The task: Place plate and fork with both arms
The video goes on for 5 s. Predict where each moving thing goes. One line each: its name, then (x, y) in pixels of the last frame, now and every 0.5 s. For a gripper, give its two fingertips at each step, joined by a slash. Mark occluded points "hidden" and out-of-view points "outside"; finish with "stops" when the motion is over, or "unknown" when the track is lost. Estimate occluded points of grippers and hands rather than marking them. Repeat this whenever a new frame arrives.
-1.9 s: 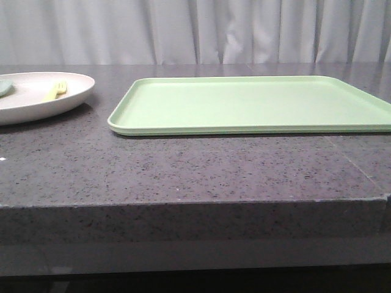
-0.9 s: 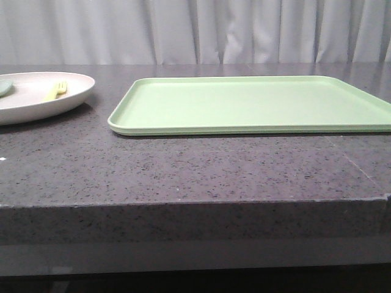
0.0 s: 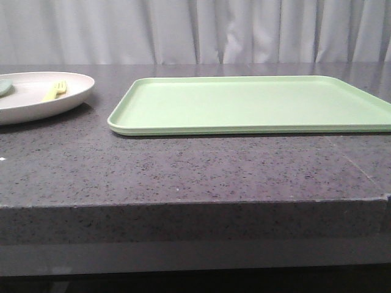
pale pink plate: (22, 98) (22, 98) (22, 98) (22, 98) (22, 98) (22, 98) (22, 98) (21, 97) (34, 86) (69, 64) (140, 41)
yellow plastic fork: (53, 93) (53, 93) (53, 93) (53, 93) (53, 93) (53, 93) (53, 93) (51, 92) (67, 82) (107, 60) (176, 43)
grey-green spoon: (0, 90) (0, 90) (0, 90) (0, 90) (0, 90) (0, 90) (0, 90) (0, 87) (13, 78) (42, 59) (111, 33)
robot's left gripper: outside outside outside outside outside outside outside outside outside outside (77, 35)/(79, 33)

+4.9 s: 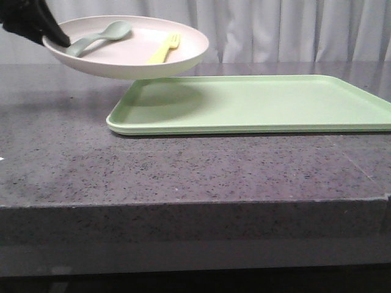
pale pink plate: (126, 47) (183, 22) (204, 58) (220, 86) (219, 90) stops
yellow plastic fork: (163, 51) (216, 20) (233, 57) (246, 88) (246, 91) stops
grey-green spoon: (98, 38) (152, 16) (170, 51) (185, 80) (185, 84) stops
robot's left gripper: (58, 44)/(60, 42) (114, 26)/(116, 25) (151, 71)/(153, 70) (152, 90)/(154, 89) (149, 93)/(157, 87) (136, 94)/(166, 75) outside outside outside stops

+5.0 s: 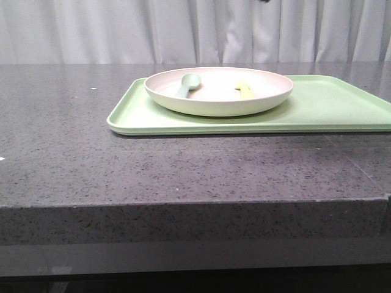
yellow plastic fork: (246, 92) (246, 92) (246, 92) (246, 92) (245, 92) (238, 92) (239, 91) (255, 54) (304, 20) (350, 52) (351, 88)
robot's right gripper: outside (235, 49)/(276, 45) (236, 67)/(274, 67) (227, 81)/(259, 82) (230, 85)/(253, 85) (236, 85)/(246, 85) (236, 85)/(246, 85) (241, 56)/(251, 57) outside (359, 59)/(372, 59) (344, 81)/(356, 81)

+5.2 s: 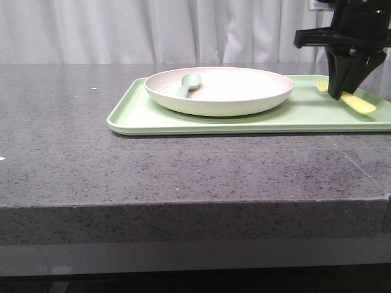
robot's right gripper: (339, 89)/(350, 89) (330, 91)/(355, 92) (360, 26)/outside outside outside outside outside outside stops

